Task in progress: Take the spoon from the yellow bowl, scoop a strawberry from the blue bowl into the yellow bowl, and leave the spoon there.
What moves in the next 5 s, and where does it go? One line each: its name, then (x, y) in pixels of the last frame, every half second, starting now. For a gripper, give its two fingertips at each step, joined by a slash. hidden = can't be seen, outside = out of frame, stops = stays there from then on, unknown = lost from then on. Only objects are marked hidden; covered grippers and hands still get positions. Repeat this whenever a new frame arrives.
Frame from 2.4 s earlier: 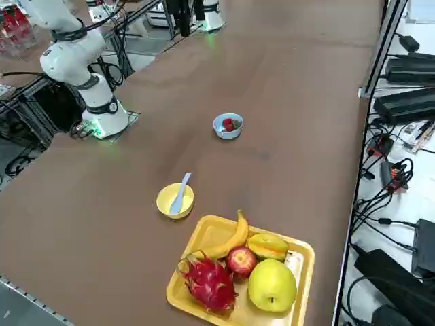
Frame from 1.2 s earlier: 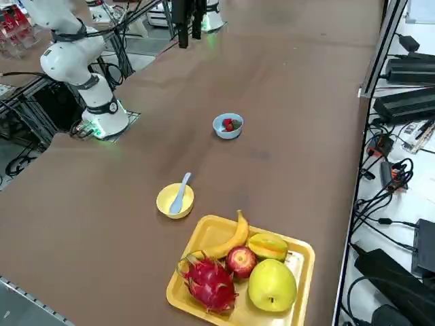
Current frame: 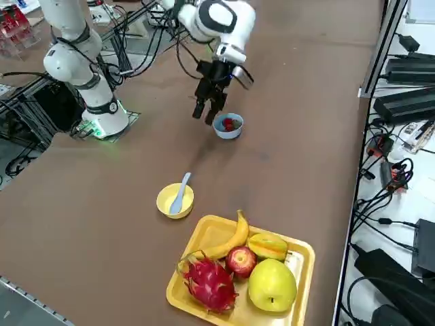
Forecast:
gripper: (195, 117)/(208, 124) (196, 138)/(208, 148) (190, 155)/(201, 167) (188, 164)/(198, 175) (185, 167)/(193, 178) (183, 171)/(191, 182) (181, 173)/(188, 184) (181, 174)/(187, 184) stops

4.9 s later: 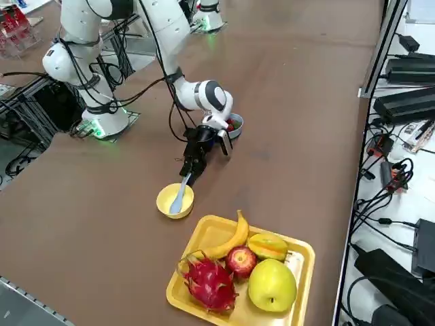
light blue spoon: (179, 197) (178, 197) (178, 197) (178, 198) (178, 198) (178, 198) (179, 193) (182, 185) (184, 177) (191, 151) (205, 122)
gripper: (182, 176)/(187, 184) (183, 177)/(187, 183) (183, 178)/(186, 183) (183, 179)/(186, 183) (183, 180)/(185, 183) (182, 180)/(184, 182) (182, 179)/(183, 181) (184, 176)/(185, 178) (191, 161)/(192, 163) (198, 129)/(199, 131) (206, 107)/(208, 107)

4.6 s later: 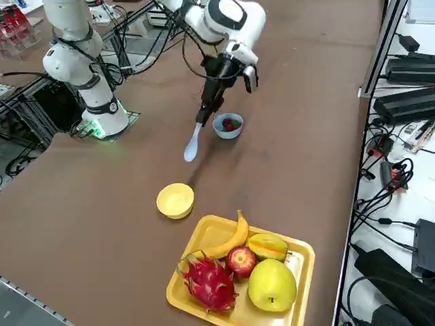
light blue spoon: (193, 143) (209, 115) (220, 107) (227, 103) (232, 105) (230, 108) stops
gripper: (199, 124)/(200, 125) (209, 101)/(211, 101) (218, 90)/(220, 90) (224, 89)/(227, 89) (226, 93)/(228, 93) (222, 95)/(225, 95) (221, 100)/(223, 100) stops

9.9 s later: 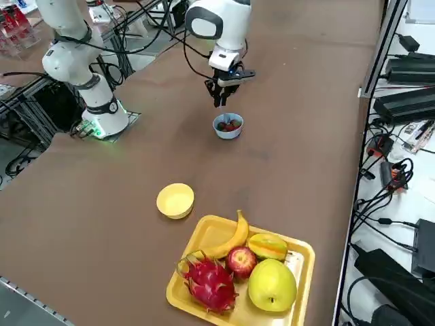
gripper: (218, 106)/(221, 106) (219, 106)/(221, 106) (221, 107)/(223, 107) (223, 106)/(225, 106) (225, 105)/(227, 105) stops

